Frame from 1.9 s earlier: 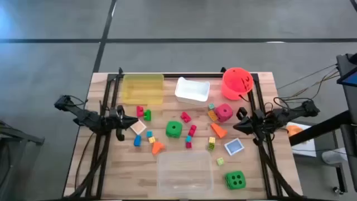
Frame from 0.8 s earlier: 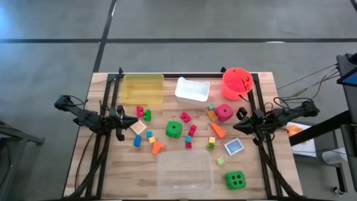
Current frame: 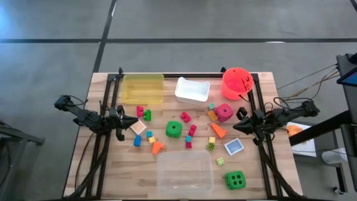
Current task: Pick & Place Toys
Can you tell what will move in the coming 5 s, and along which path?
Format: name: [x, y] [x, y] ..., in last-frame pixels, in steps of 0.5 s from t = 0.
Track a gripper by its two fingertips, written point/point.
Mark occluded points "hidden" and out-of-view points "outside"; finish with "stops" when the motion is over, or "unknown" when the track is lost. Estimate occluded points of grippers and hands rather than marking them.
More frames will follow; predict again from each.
robot's left gripper: [138, 119]/[138, 120] [138, 119]/[138, 120] [137, 115]/[137, 116] [135, 114]/[135, 115] [138, 112]/[138, 113] [137, 107]/[137, 108] stops
robot's right gripper: [233, 128]/[233, 127] [235, 124]/[235, 124] [230, 105]/[230, 105] [226, 112]/[226, 111] [225, 116]/[225, 115] [224, 117]/[225, 117] [221, 123]/[221, 122] [218, 129]/[223, 123] [218, 132]/[224, 126] [218, 134]/[223, 127] [217, 136]/[222, 128]

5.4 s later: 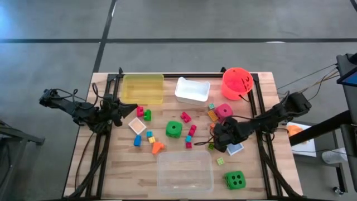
orange wedge toy: [219, 130] [219, 131] [217, 125] [206, 106] [196, 92] [194, 90] [194, 92] [195, 94] [195, 96] [196, 98] [197, 99]
robot's right gripper: [218, 137]/[222, 129] [219, 135]/[221, 130] [222, 134]/[224, 129] [208, 108]/[211, 103] [198, 96]/[200, 92] [196, 95]/[198, 90] [197, 96]/[199, 92] [197, 97]/[199, 93] [197, 99]/[199, 94] [198, 102]/[200, 98] [198, 103]/[200, 97]

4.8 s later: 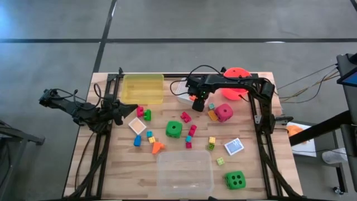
robot's right gripper: [198, 102]/[200, 98] [198, 103]/[201, 96] [198, 102]/[201, 94] [207, 101]/[212, 94] [218, 112]/[223, 104] [219, 116]/[225, 108] [220, 115]/[227, 108] [222, 115]/[229, 108] [223, 115]/[229, 108] [224, 116]/[226, 112] [224, 116]/[226, 113]

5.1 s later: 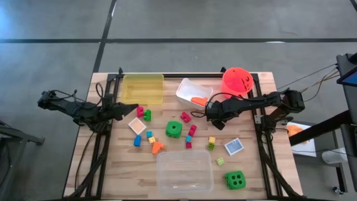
large pink die: hidden hidden [215, 114] [210, 120] [206, 128] [202, 147] [198, 166] [197, 175] [195, 175] stops
robot's left gripper: [139, 105]/[139, 105] [139, 107]/[139, 107] [139, 108]/[139, 109] [139, 110]/[140, 110] [139, 111]/[139, 111] [139, 111]/[139, 111] [139, 111]/[139, 111] [139, 113]/[140, 113] stops
robot's right gripper: [224, 116]/[226, 113] [222, 115]/[223, 113] [218, 114]/[219, 113] [216, 113]/[216, 113] [210, 127]/[210, 127] [207, 146]/[207, 146] [203, 166]/[203, 166] [202, 171]/[202, 171] [201, 170]/[201, 170] [196, 171]/[196, 171] [195, 170]/[195, 170]

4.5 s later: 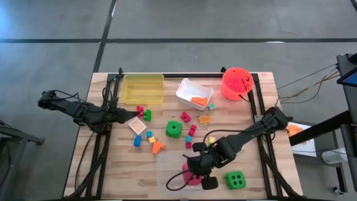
robot's right gripper: [196, 171]/[196, 171] [195, 170]/[195, 170] [197, 169]/[197, 169] [196, 171]/[196, 170] [197, 171]/[197, 171] [197, 173]/[197, 173] [197, 177]/[197, 169] [199, 180]/[198, 171] [197, 183]/[196, 174] [202, 171]/[201, 161] [219, 149]/[219, 139]

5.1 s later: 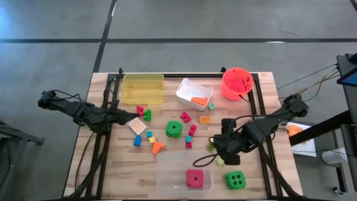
robot's right gripper: [222, 147]/[222, 137] [227, 153]/[224, 144] [232, 153]/[228, 145] [223, 150]/[225, 142] [222, 137]/[229, 137] [220, 134]/[227, 137] [208, 133]/[214, 138] [222, 133]/[229, 139] [222, 139]/[230, 145] [225, 146]/[231, 154] [227, 143]/[237, 156]

